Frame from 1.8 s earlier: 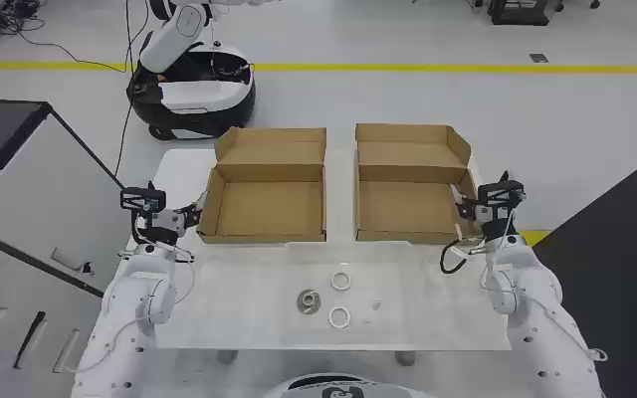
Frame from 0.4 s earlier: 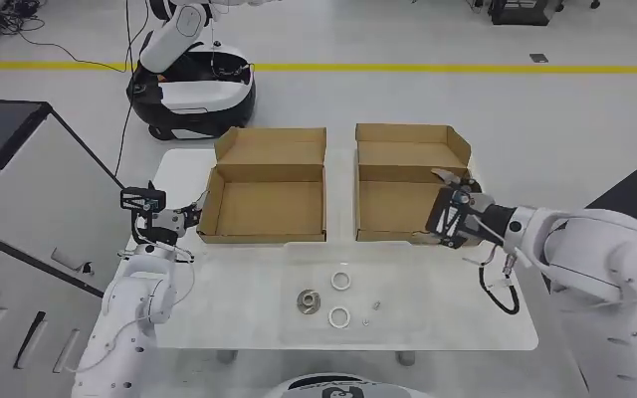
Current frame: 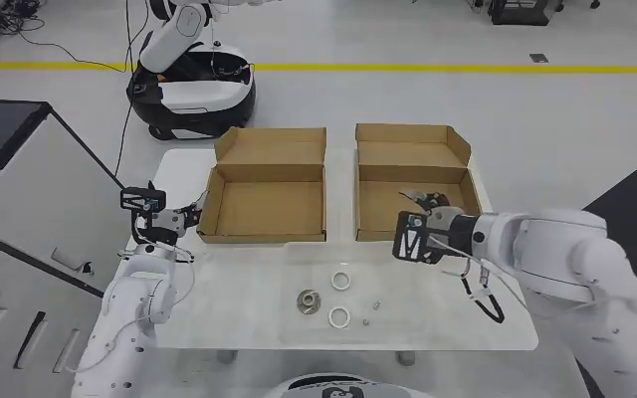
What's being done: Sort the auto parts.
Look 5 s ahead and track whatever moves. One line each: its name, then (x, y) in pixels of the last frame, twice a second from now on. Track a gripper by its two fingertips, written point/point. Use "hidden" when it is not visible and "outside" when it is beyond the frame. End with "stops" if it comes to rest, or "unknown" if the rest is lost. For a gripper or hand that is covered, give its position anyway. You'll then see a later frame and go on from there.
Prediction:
robot's right gripper: (395, 260)/(408, 186) (390, 275)/(390, 200) (393, 294)/(385, 223) (386, 317)/(379, 249) (375, 317)/(375, 252) (372, 319)/(376, 257) (375, 321)/(378, 272) (376, 315)/(379, 284) (375, 317)/(378, 289) (375, 311)/(377, 296) (375, 300)/(375, 299)

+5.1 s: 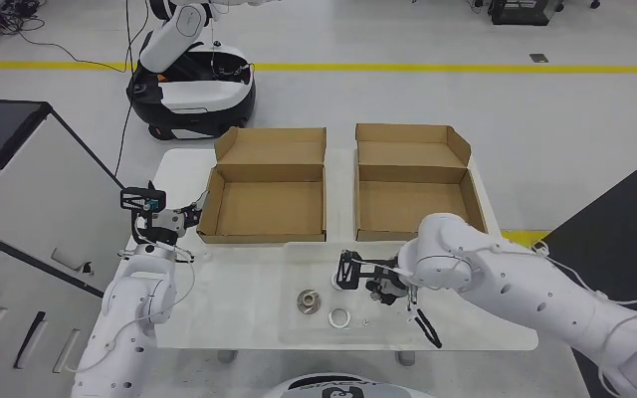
small silver bolt: (374, 297) (378, 291) (382, 285) (389, 276) (399, 264) (409, 252) (415, 245) (417, 240) (419, 237) (417, 239) (425, 239)
robot's right gripper: (375, 293)/(375, 292) (376, 293)/(376, 293) (381, 281)/(381, 280) (395, 255)/(394, 255) (407, 242)/(407, 241) (415, 239)/(414, 238) (422, 226)/(421, 225) (421, 227)/(421, 226) (421, 227)/(421, 226) (421, 227)/(421, 226) (419, 236)/(418, 235)

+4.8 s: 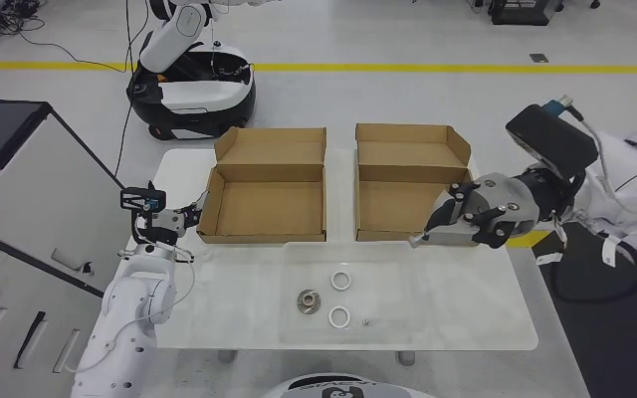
small silver bolt: (416, 240) (439, 238) (463, 236) (423, 230) (452, 237) (436, 208) (437, 188) (445, 172) (444, 158) (434, 162) (435, 184)
robot's right gripper: (417, 230)/(416, 229) (430, 237)/(429, 236) (456, 224)/(454, 223) (415, 215)/(414, 214) (456, 227)/(454, 226) (451, 217)/(449, 217) (433, 170)/(433, 170) (461, 178)/(461, 178) (446, 147)/(447, 146) (436, 160)/(437, 160) (438, 180)/(439, 180)

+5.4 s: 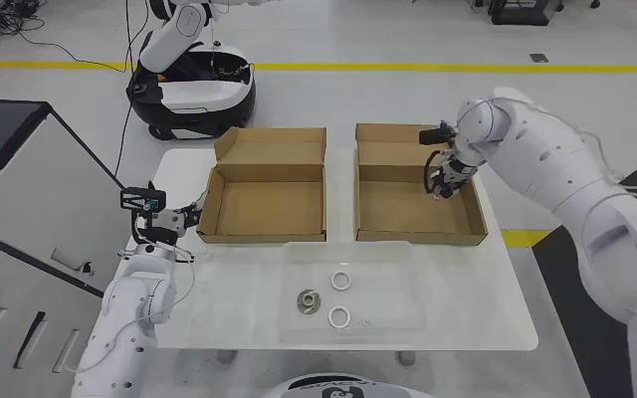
small silver bolt: (436, 196) (436, 205) (440, 204) (440, 209) (439, 211) (440, 210) (440, 210) hidden hidden hidden hidden
robot's right gripper: (440, 194)/(440, 194) (439, 206)/(440, 206) (444, 202)/(445, 201) (443, 206)/(443, 206) (429, 212)/(454, 208) (413, 200)/(465, 190) (410, 199)/(459, 177) (396, 229)/(440, 190) (386, 247)/(424, 199) (383, 257)/(414, 203) (379, 283)/(392, 217)

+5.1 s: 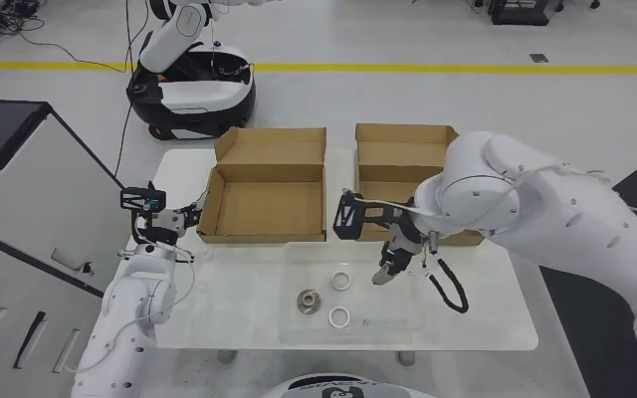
short silver bolt: (365, 322) (365, 322) (365, 322) (365, 322) hidden hidden hidden hidden hidden hidden (378, 293)
robot's right gripper: (377, 288)/(388, 222) (364, 311)/(371, 246) (358, 317)/(365, 270) (362, 315)/(367, 289) (367, 325)/(371, 302) (367, 330)/(371, 309) (366, 331)/(370, 311) (367, 328)/(370, 313) (367, 317)/(367, 316) (366, 307)/(366, 306) (376, 294)/(377, 294)

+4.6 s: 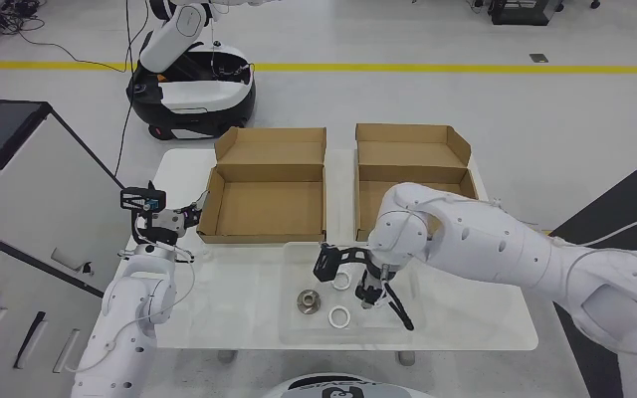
short silver bolt: hidden (378, 293) (376, 281) (374, 269) (366, 254) (363, 244) (383, 251) (402, 259) (420, 265) (443, 259) (466, 253)
robot's right gripper: (367, 303)/(368, 303) (381, 289)/(381, 288) (391, 269)/(391, 269) (376, 266)/(376, 265) (357, 252)/(356, 251) (362, 239)/(362, 238) (381, 247)/(380, 246) (396, 252)/(394, 251) (406, 259)/(405, 258) (406, 259)/(404, 258) (453, 245)/(451, 244)

